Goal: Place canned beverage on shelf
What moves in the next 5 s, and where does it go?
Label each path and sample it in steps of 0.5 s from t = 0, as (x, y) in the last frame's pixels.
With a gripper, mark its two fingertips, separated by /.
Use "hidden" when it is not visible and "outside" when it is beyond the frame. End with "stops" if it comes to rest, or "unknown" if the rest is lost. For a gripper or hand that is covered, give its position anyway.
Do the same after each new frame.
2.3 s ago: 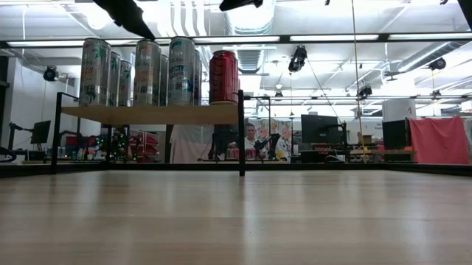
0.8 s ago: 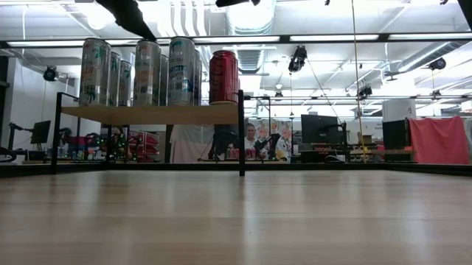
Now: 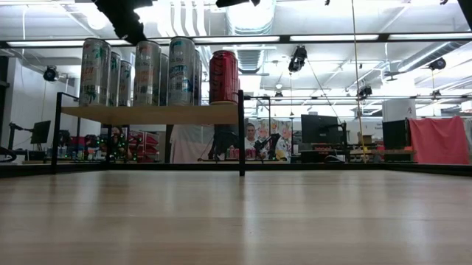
robot's left gripper: (151, 54)/(151, 54) (151, 47)/(151, 47) outside outside outside (78, 26)/(78, 26) (98, 35)/(98, 35) (107, 48)/(107, 48) (95, 44)/(95, 44) (98, 46)/(98, 46) (103, 54)/(103, 54)
robot's right gripper: (217, 4)/(217, 4) (217, 4)/(217, 4) (213, 8)/(213, 9) (235, 3)/(235, 3) (284, 10)/(283, 11) (312, 15)/(312, 15) (331, 33)/(331, 33) (341, 42)/(341, 42) (345, 55)/(345, 55) (349, 59)/(349, 59) (349, 71)/(349, 71)

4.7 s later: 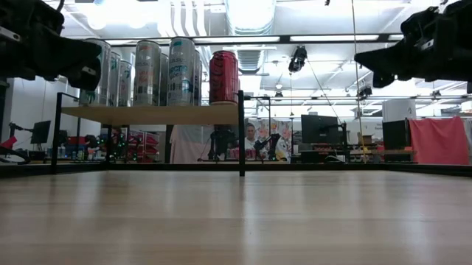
robot's right gripper: (349, 68)/(349, 68) (345, 78)/(345, 78) (344, 82)/(344, 82) (344, 83)/(344, 83) (344, 83)/(344, 83) (344, 83)/(344, 83) (352, 93)/(352, 93) (361, 86)/(361, 86) stops

